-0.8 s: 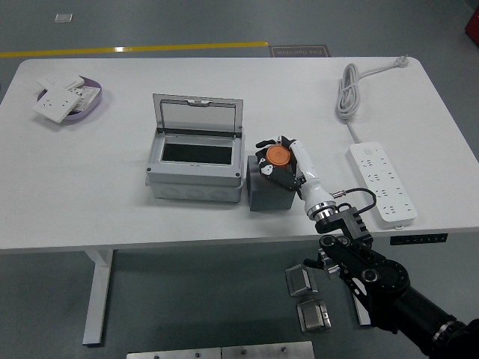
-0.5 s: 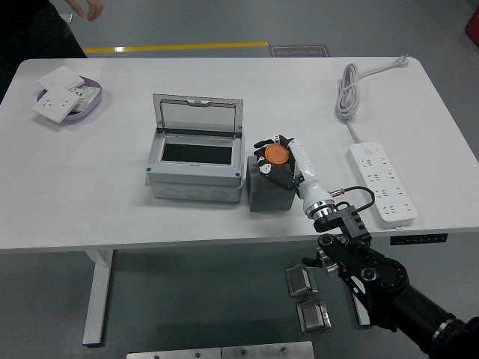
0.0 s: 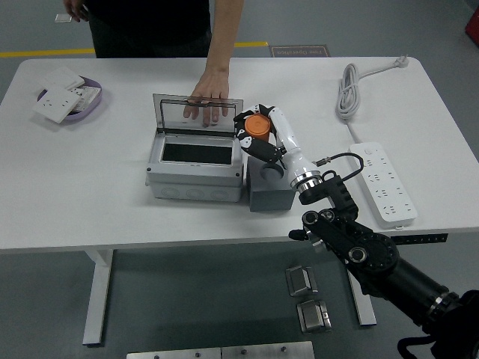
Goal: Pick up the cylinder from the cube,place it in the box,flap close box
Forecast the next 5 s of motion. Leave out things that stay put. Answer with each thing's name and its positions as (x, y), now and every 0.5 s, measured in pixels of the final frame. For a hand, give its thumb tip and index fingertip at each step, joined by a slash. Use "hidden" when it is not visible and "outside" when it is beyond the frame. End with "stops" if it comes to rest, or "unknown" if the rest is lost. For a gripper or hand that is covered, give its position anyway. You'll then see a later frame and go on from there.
orange cylinder: (257, 129) (218, 132) (223, 138) (218, 141) (213, 144) hidden hidden hidden hidden hidden hidden
white and black robot hand: (238, 127)/(234, 120) (198, 138)/(190, 129) (201, 144)/(194, 139) (193, 147)/(188, 132) (184, 152)/(182, 126) (164, 151)/(167, 114) (167, 113)/(176, 73) (198, 108)/(209, 75) (180, 133)/(188, 97) (182, 140)/(188, 103) (199, 140)/(203, 102)
human hand on the left: (86, 16)/(78, 21) (120, 22)/(115, 31) (124, 28)/(122, 34) (125, 32)/(121, 38) (126, 36)/(120, 41) stops
human hand on the right: (192, 101)/(186, 117) (189, 109)/(180, 126) stops

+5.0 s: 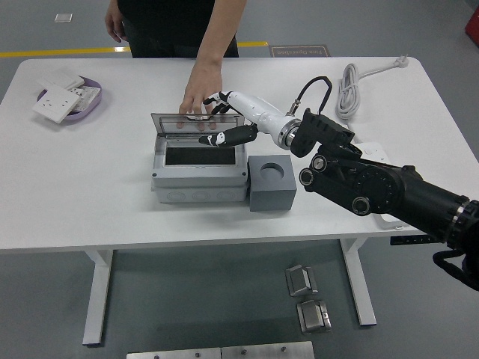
white and black robot hand: (199, 140)/(203, 102) (199, 148)/(200, 109) (199, 158)/(199, 117) (199, 167)/(197, 126) (203, 162)/(202, 121) (219, 134)/(223, 92) (258, 95)/(272, 53) (318, 71)/(341, 34) (369, 76)/(396, 46) (391, 71)/(419, 43) (401, 70)/(430, 43)
human hand on the left: (126, 36)/(121, 42) (126, 36)/(121, 42) (125, 35)/(120, 41) (111, 28)/(109, 34) (93, 21)/(92, 27) outside outside outside outside outside outside
human hand on the right: (188, 109)/(180, 127) (188, 110)/(180, 127) (189, 111)/(180, 126) (188, 111)/(180, 127) (149, 96)/(146, 110) (92, 77)/(96, 85) outside outside outside outside outside

